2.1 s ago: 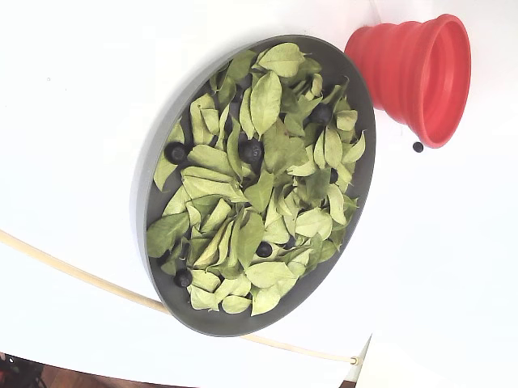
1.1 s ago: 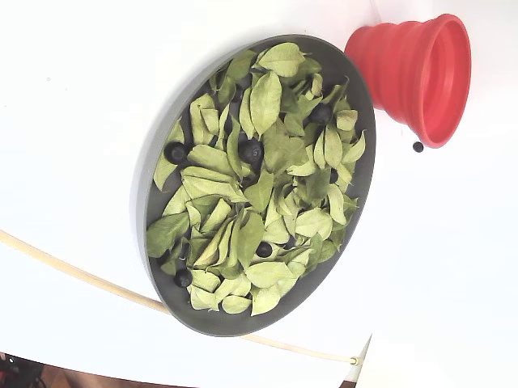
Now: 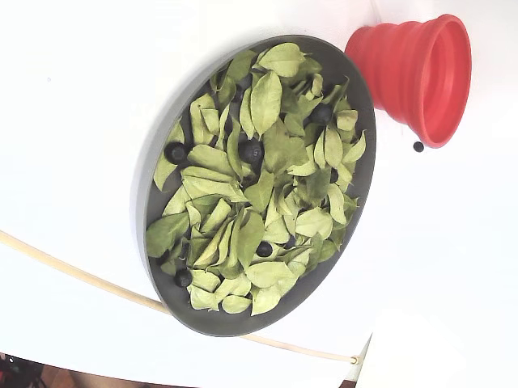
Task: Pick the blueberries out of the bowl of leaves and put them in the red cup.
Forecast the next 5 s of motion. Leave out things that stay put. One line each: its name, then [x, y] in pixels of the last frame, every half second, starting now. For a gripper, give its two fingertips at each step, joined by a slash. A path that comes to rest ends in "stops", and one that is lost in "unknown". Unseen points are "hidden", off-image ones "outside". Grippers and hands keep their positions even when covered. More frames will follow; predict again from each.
gripper: outside [492, 380]/[499, 373] [489, 336]/[493, 329] [479, 305]/[481, 299] [445, 274]/[444, 268] [422, 256]/[418, 249] [409, 232]/[403, 225] [379, 212]/[371, 205] [343, 206]/[334, 199] [324, 194]/[314, 187] [307, 180]/[295, 173]

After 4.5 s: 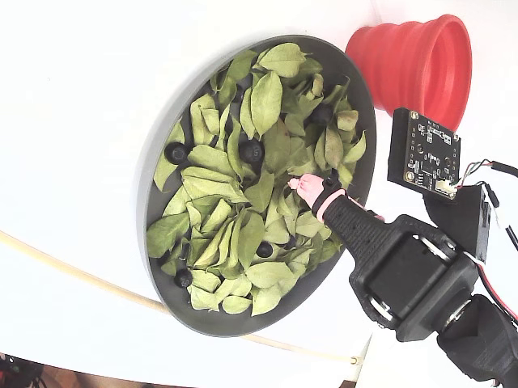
gripper: [324, 194]/[314, 187] [307, 180]/[295, 173] [294, 171]/[281, 164] [283, 166]/[270, 159] [278, 158]/[266, 152] [270, 155]/[257, 148] [267, 154]/[254, 147] [261, 155]/[249, 148] [260, 157]/[253, 153] [260, 158]/[254, 154] [278, 153]/[272, 150]

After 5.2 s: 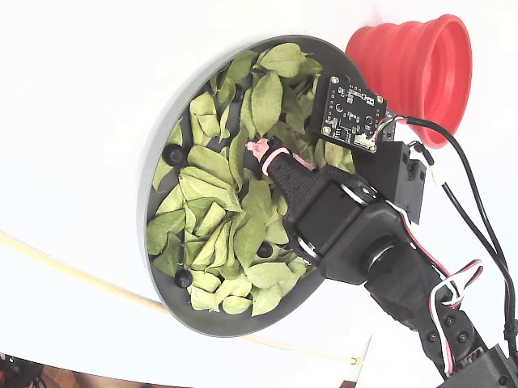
gripper: [283, 156]/[277, 152] [314, 156]/[308, 152] [364, 163]/[359, 159] [394, 173]/[390, 168] [428, 169]/[426, 164] [459, 158]/[457, 152] [457, 141]/[456, 136] [459, 129]/[457, 123] [457, 121]/[453, 107] [448, 127]/[444, 112] [447, 136]/[443, 123]

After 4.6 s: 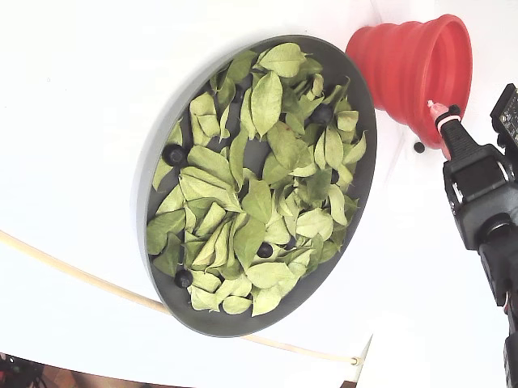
gripper: [445, 129]/[441, 115] [451, 138]/[447, 125] [431, 155]/[426, 142] [428, 160]/[423, 147] [384, 175]/[377, 163] [402, 159]/[396, 147] [373, 158]/[366, 146] [344, 153]/[336, 141] [344, 140]/[336, 128] [337, 136]/[329, 122] [339, 130]/[332, 116]

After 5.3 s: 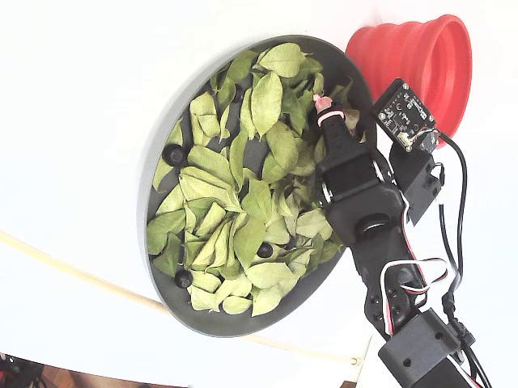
gripper: [340, 127]/[333, 112] [335, 125]/[328, 110] [332, 125]/[324, 110] [323, 126]/[315, 113] [313, 132]/[305, 119] [303, 130]/[293, 115] [296, 132]/[289, 123] [292, 132]/[289, 128] [309, 125]/[306, 121] [319, 121]/[317, 118] [327, 119]/[319, 108]

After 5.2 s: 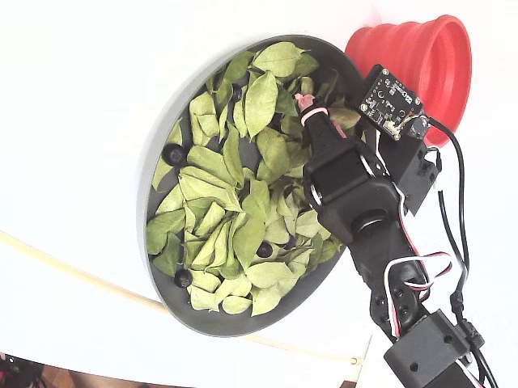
gripper: [324, 121]/[315, 109] [326, 125]/[317, 114] [332, 128]/[324, 118] [332, 135]/[324, 124] [332, 134]/[325, 122] [328, 132]/[321, 120] [325, 130]/[321, 123] [320, 128]/[317, 124] [323, 127]/[320, 122] [327, 127]/[324, 123] [357, 118]/[355, 114]

